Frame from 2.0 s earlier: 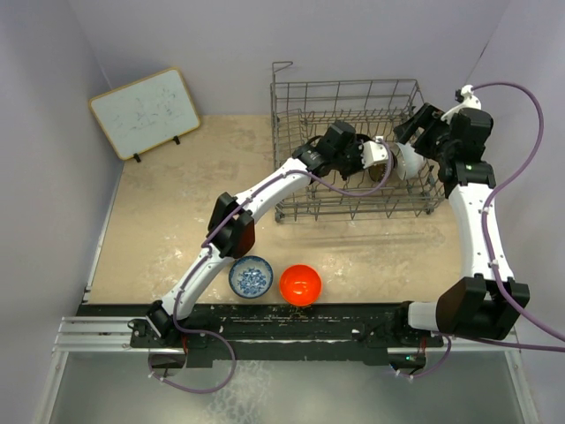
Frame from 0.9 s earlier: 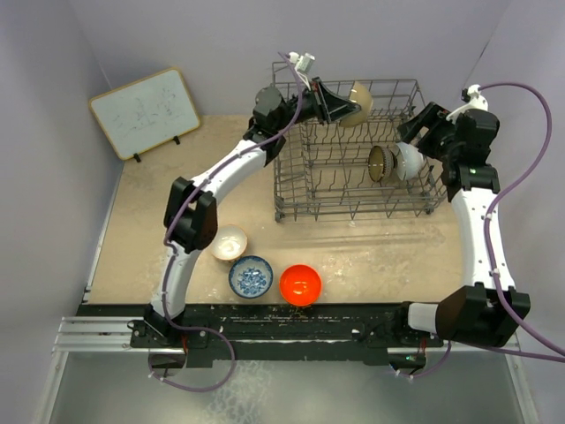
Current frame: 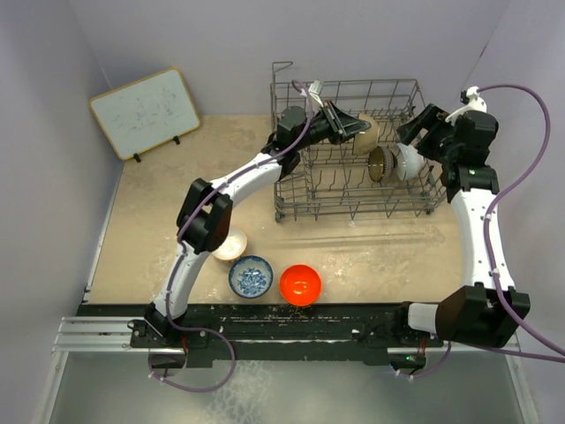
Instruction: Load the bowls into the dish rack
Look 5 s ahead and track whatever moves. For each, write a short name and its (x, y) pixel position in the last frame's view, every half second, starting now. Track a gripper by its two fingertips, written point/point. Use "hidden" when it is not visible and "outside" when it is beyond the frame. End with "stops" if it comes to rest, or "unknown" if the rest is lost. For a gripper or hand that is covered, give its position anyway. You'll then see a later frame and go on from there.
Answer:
tan bowl with black interior: (365, 135) (373, 142) (379, 150) (378, 156) (377, 152) (370, 149) (362, 152) (357, 153) (355, 151) (362, 154) (367, 159)
robot's left gripper: (370, 124)/(370, 124) (391, 129)/(392, 128) (382, 139)/(383, 138) (382, 140)/(382, 139) (376, 139)/(377, 138) (358, 137)/(358, 136) (358, 138)/(358, 136) (351, 145)/(353, 136) (350, 136)/(350, 135) (365, 139)/(365, 139) (365, 149)/(365, 148)
robot's right gripper: (400, 128)/(422, 140) (402, 133)/(423, 145) (410, 127)/(433, 141) (438, 105)/(464, 123) (435, 108)/(461, 126) (432, 111)/(458, 128) (431, 112)/(457, 130) stops

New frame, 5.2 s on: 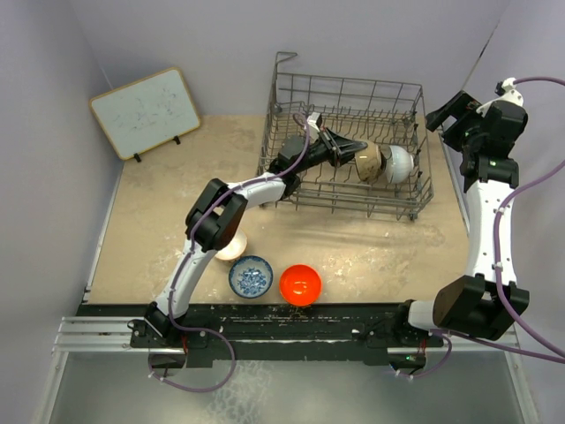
tan bowl with black interior: (368, 160) (367, 158) (365, 162) (356, 157) (362, 159) (366, 162) (367, 166) (370, 169) (383, 167) (396, 165) (378, 156)
robot's left gripper: (364, 145)/(364, 144) (356, 142)/(356, 142) (365, 136)/(365, 135) (353, 145)/(353, 142) (363, 146)/(363, 144) (360, 151)/(360, 150) (364, 153)/(364, 152) (368, 165)/(368, 164) (374, 165)/(374, 165) (396, 159)/(396, 159) (372, 138)/(372, 138)

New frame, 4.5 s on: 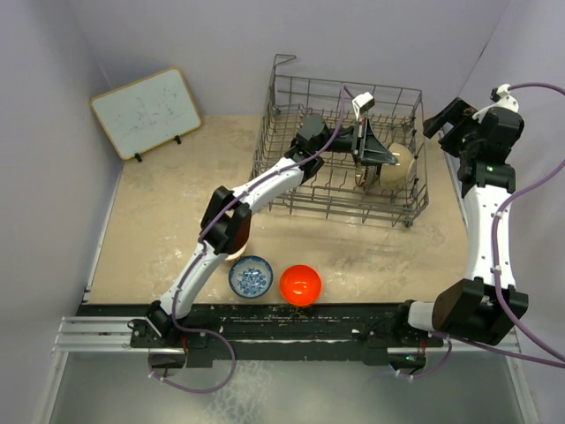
tan bowl with black interior: (396, 165) (376, 155) (356, 145) (356, 147) (358, 146) (356, 145) (352, 143) (351, 146) (353, 152) (356, 154) (361, 152)
robot's left gripper: (396, 159)/(396, 159) (369, 137)/(369, 137) (353, 138)/(353, 138) (358, 140)/(358, 139) (360, 135)/(360, 134) (358, 143)/(358, 143) (360, 133)/(361, 132) (345, 144)/(345, 143) (355, 148)/(355, 147) (362, 146)/(363, 145) (361, 144)/(362, 143)

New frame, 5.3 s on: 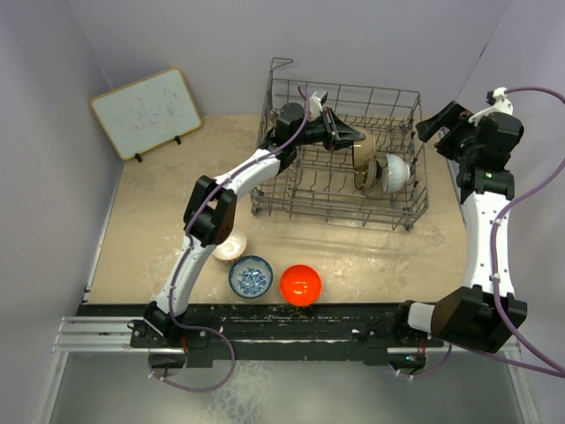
tan bowl with black interior: (364, 148) (364, 153) (363, 157) (358, 159) (355, 166) (354, 165) (348, 161) (344, 160) (335, 162) (326, 164) (322, 165)
grey wire dish rack: (341, 156) (340, 158) (339, 159) (337, 161) (336, 161) (335, 162) (333, 161) (331, 161) (327, 162) (323, 164) (321, 164)
brown patterned bowl: (368, 172) (368, 174) (367, 176) (365, 177) (363, 179) (362, 179) (360, 179) (359, 179) (355, 180) (352, 181) (350, 182)
pale blue-white bowl: (395, 173) (395, 175) (394, 176) (392, 178) (391, 180) (390, 180) (387, 181) (385, 181) (382, 183) (379, 184) (378, 185)
robot's left gripper: (364, 138)/(364, 137) (364, 141)/(364, 140) (361, 146)/(361, 145) (357, 147)/(357, 146) (352, 156)/(354, 153) (353, 156)/(353, 156) (344, 153)/(344, 152) (344, 153)/(345, 149) (338, 158)/(342, 151) (332, 154)/(337, 145) (330, 144)/(337, 134)

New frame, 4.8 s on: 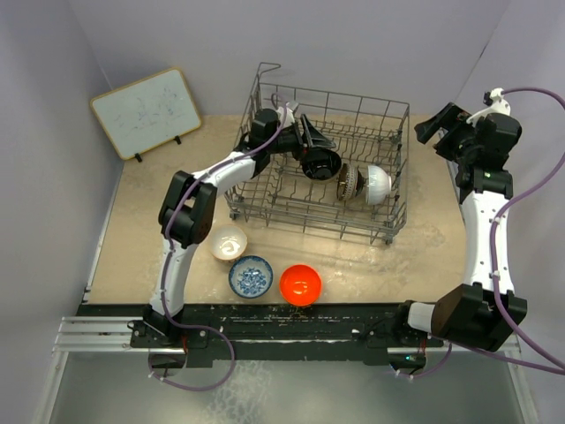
tan bowl with black interior: (322, 165) (322, 165) (322, 165) (322, 165) (322, 165) (322, 165) (325, 164) (330, 161) (337, 160) stops
grey wire dish rack: (321, 164) (321, 164) (321, 164) (321, 164) (321, 164) (321, 164) (324, 163) (329, 160) (335, 158) stops
brown patterned bowl: (350, 182) (350, 182) (350, 182) (350, 182) (350, 182) (350, 182) (353, 180) (358, 176) (364, 173) stops
pale blue-white bowl: (378, 185) (378, 185) (378, 185) (378, 185) (378, 185) (378, 185) (380, 182) (385, 177) (392, 173) (393, 172) hidden
robot's left gripper: (327, 154)/(334, 144) (354, 127)/(362, 119) (269, 78)/(287, 80) (218, 140)/(240, 139) (222, 153)/(243, 153) (237, 163)/(248, 163) (240, 164)/(250, 164) (251, 167)/(261, 167) (260, 170)/(278, 171) (255, 168)/(279, 171) (218, 133)/(247, 139)
robot's right gripper: (419, 126)/(443, 140) (417, 125)/(442, 138) (412, 127)/(436, 140) (374, 134)/(399, 142) (369, 155)/(396, 165) (387, 165)/(414, 180) (410, 174)/(414, 176) (417, 163)/(417, 163) (414, 152)/(431, 159) (395, 118)/(423, 125) (315, 145)/(338, 142)

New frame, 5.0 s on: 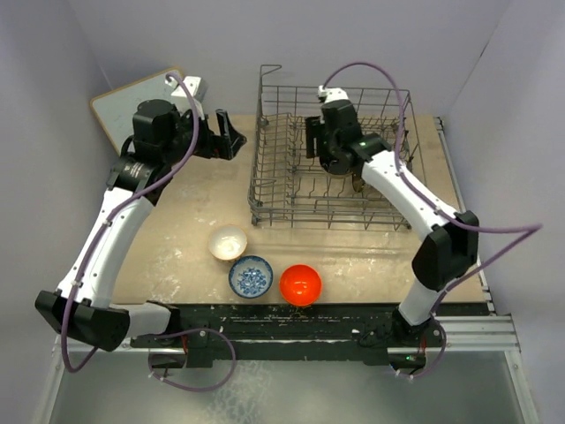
tan bowl with black interior: (339, 160) (339, 160) (339, 160) (340, 156) (345, 153) (311, 159) (304, 162) (304, 161) (306, 164) (313, 177) (316, 179)
robot's left gripper: (215, 132)/(244, 138) (203, 141)/(235, 147) (204, 141)/(235, 148) (204, 141)/(235, 148) (207, 142)/(237, 149) stops
robot's right gripper: (311, 146)/(333, 144) (316, 165)/(330, 162) (321, 167)/(324, 166) (319, 155)/(319, 155) (329, 140)/(330, 140) (300, 152)/(300, 152) (304, 152)/(304, 152) (306, 154)/(306, 154) (311, 151)/(311, 151) (313, 158)/(314, 160) (317, 162)/(323, 168)

